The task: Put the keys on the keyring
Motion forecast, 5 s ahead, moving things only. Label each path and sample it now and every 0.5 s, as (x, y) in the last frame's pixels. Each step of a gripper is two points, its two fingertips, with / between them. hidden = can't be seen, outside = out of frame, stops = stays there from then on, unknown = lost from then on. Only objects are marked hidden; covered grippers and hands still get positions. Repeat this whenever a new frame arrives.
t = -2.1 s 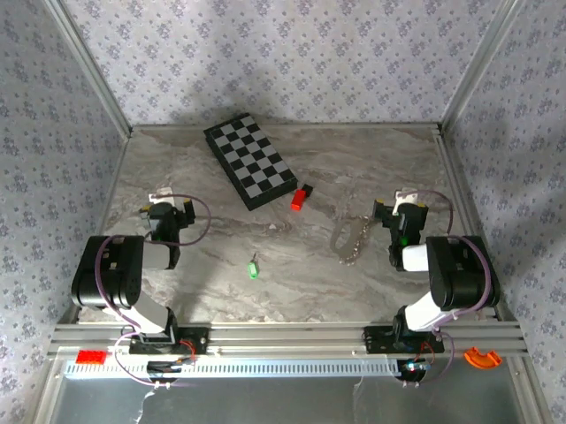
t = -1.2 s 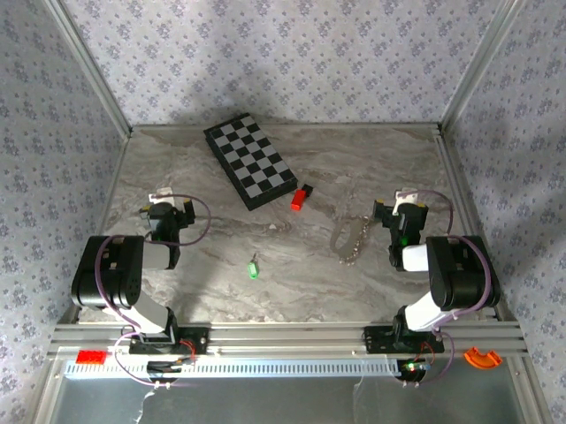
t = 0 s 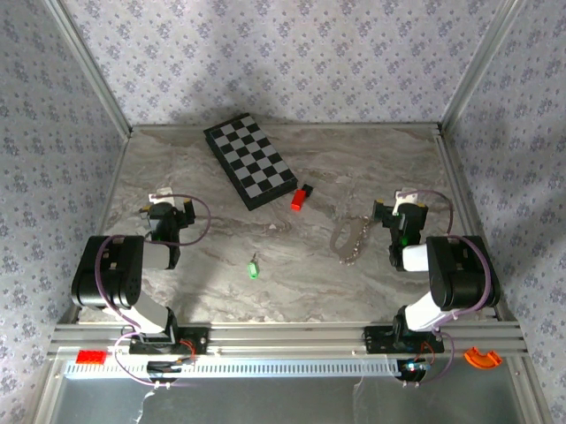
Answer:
robot's left gripper: (151, 208)/(182, 202) (151, 208)/(182, 202) (151, 208)/(182, 202) (151, 208)/(182, 202) (150, 204)/(181, 198) (170, 197)/(203, 193) (236, 223)/(265, 230) (289, 244)/(312, 253) (326, 249)/(343, 253) (333, 256)/(343, 257) (339, 258)/(345, 259)
robot's right gripper: (383, 201)/(414, 205) (383, 201)/(414, 204) (383, 201)/(414, 204) (383, 200)/(414, 204) (382, 196)/(414, 199) (387, 186)/(422, 195) (356, 224)/(387, 231) (349, 245)/(376, 255) (370, 229)/(394, 244) (377, 229)/(399, 245) (376, 232)/(399, 249)

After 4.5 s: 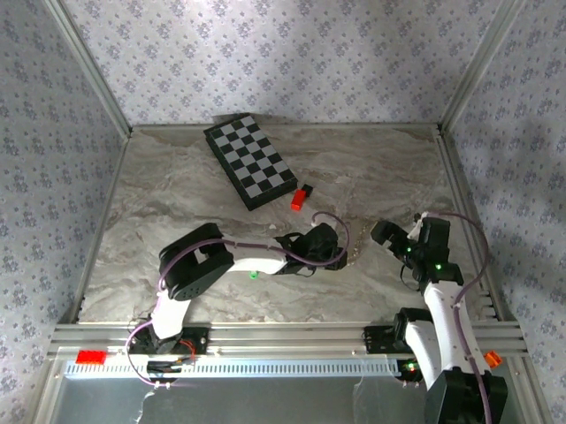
metal keyring plate with rings: (349, 238) (349, 238) (349, 238) (343, 241) (337, 244) (327, 250) (319, 254) (315, 256) (312, 257) stops
robot's left gripper: (334, 256)/(343, 257) (340, 258)/(345, 259) (345, 260)/(346, 260) (333, 262)/(334, 262) (324, 259)/(324, 259) (298, 268)/(298, 269) (287, 264)/(294, 269) (283, 259)/(292, 264) (284, 268)/(292, 273) (287, 264)/(294, 269) (288, 266)/(294, 270)
robot's right gripper: (377, 229)/(399, 245) (376, 232)/(399, 249) (377, 235)/(400, 251) (378, 234)/(402, 250) (373, 236)/(397, 250) (362, 236)/(388, 246) (352, 237)/(380, 245) (344, 233)/(373, 237) (331, 243)/(360, 242) stops

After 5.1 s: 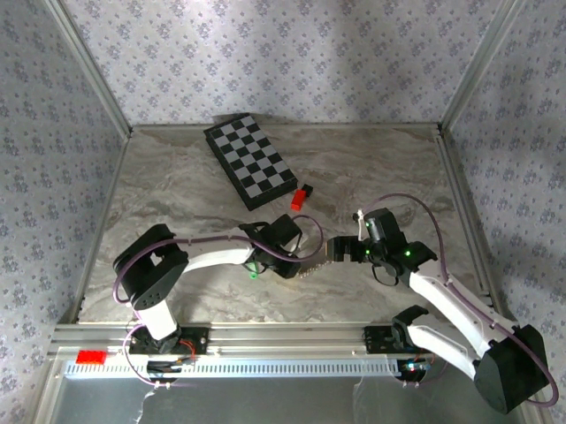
metal keyring plate with rings: (310, 259) (310, 259) (309, 259) (308, 260) (307, 260) (291, 256) (285, 251) (295, 247) (304, 247) (309, 243) (307, 241)
robot's left gripper: (289, 266)/(294, 270) (293, 264)/(297, 266) (292, 265)/(296, 268) (293, 266)/(295, 268) (293, 266)/(293, 266) (292, 249)/(292, 249) (290, 233)/(291, 233) (295, 222)/(295, 222) (302, 223)/(302, 223) stops
robot's right gripper: (330, 247)/(359, 246) (330, 247)/(359, 246) (330, 247)/(359, 246) (330, 247)/(359, 246) (330, 247)/(359, 246) (324, 245)/(349, 242) (312, 244)/(323, 234) (313, 244)/(317, 236) (311, 248)/(314, 241) (310, 255)/(314, 242) (306, 254)/(310, 242)

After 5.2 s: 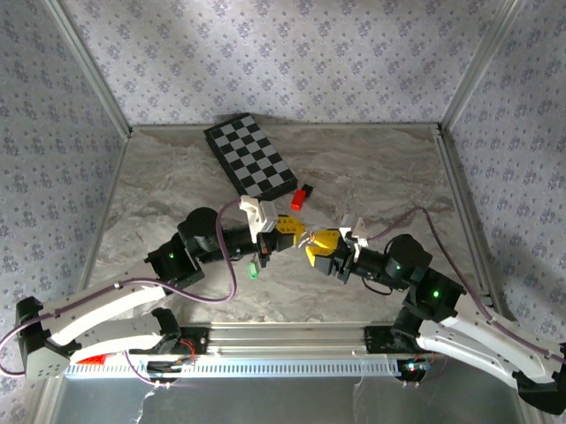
metal keyring plate with rings: (306, 240) (299, 252) (300, 250) (306, 241) (304, 245) (304, 245) (306, 240) (310, 237) (311, 239) (311, 244) (313, 253)
robot's left gripper: (303, 226)/(303, 226) (303, 227)/(303, 227) (303, 228)/(303, 228) (303, 228)/(303, 228) (303, 228)/(303, 228) (302, 225)/(302, 226) (305, 221)/(305, 221) (310, 217)/(310, 217) (314, 218)/(314, 218) (311, 223)/(311, 224) (314, 236)/(314, 236)
robot's right gripper: (306, 248)/(311, 238) (310, 252)/(322, 233) (303, 259)/(314, 238) (299, 250)/(308, 236) (301, 244)/(304, 240) (303, 243)/(304, 242) (305, 239)/(307, 238) (310, 235)/(312, 233) (312, 236)/(315, 233) (315, 254)/(325, 239) (326, 257)/(329, 249)

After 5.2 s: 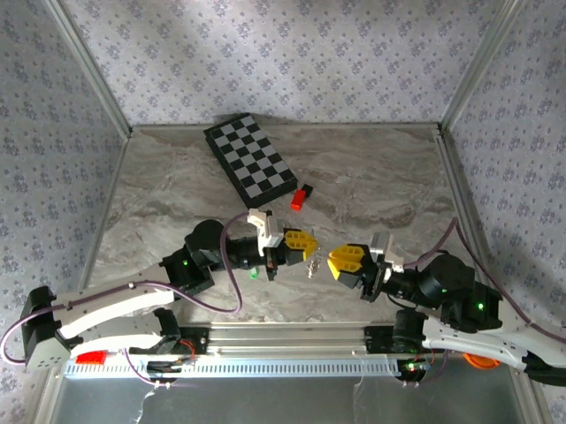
metal keyring plate with rings: (314, 257) (313, 268) (311, 265) (312, 268) (313, 273) (314, 275) (313, 277) (312, 279) (310, 269) stops
robot's left gripper: (316, 242)/(316, 242) (317, 247)/(317, 248) (317, 247)/(317, 247) (317, 247)/(317, 247) (317, 248)/(317, 248) (317, 253)/(317, 253) (318, 253)/(318, 253) (318, 254)/(318, 254) (309, 239)/(312, 256) (299, 246)/(302, 260) (302, 250)/(304, 261)
robot's right gripper: (326, 260)/(328, 254) (319, 261)/(321, 255) (317, 257)/(318, 255) (315, 257)/(315, 257) (324, 262)/(328, 250) (316, 263)/(320, 251) (316, 261)/(317, 255) (316, 261)/(316, 260) (315, 252)/(315, 252) (315, 249)/(315, 249) (311, 259)/(311, 259)

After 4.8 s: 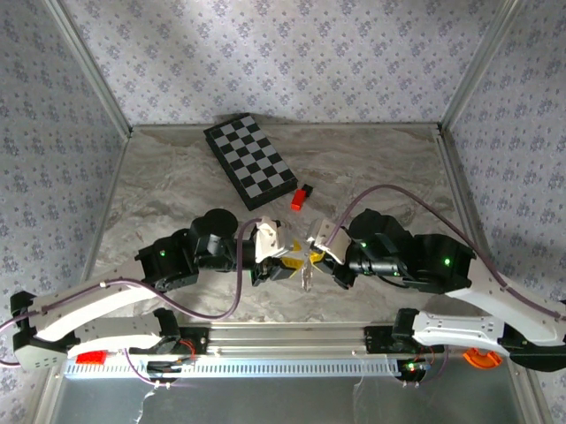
metal keyring plate with rings: (307, 267) (306, 269) (306, 272) (308, 274) (309, 275) (314, 276) (313, 276) (315, 271) (310, 274) (304, 281) (310, 279)
robot's left gripper: (300, 249)/(302, 261) (305, 253)/(307, 259) (309, 258)/(309, 258) (311, 260)/(311, 260) (312, 261)/(312, 261) (315, 260)/(315, 261) (314, 258)/(314, 266) (307, 255)/(308, 265) (306, 260)/(306, 266) (308, 265)/(308, 266) (312, 261)/(312, 261)
robot's right gripper: (312, 257)/(312, 257) (311, 261)/(311, 261) (311, 266)/(315, 253) (322, 268)/(328, 250) (321, 269)/(323, 257) (317, 267)/(319, 258) (317, 260)/(317, 259) (313, 260)/(313, 260) (310, 266)/(310, 265) (310, 267)/(311, 265) (317, 276)/(320, 261)

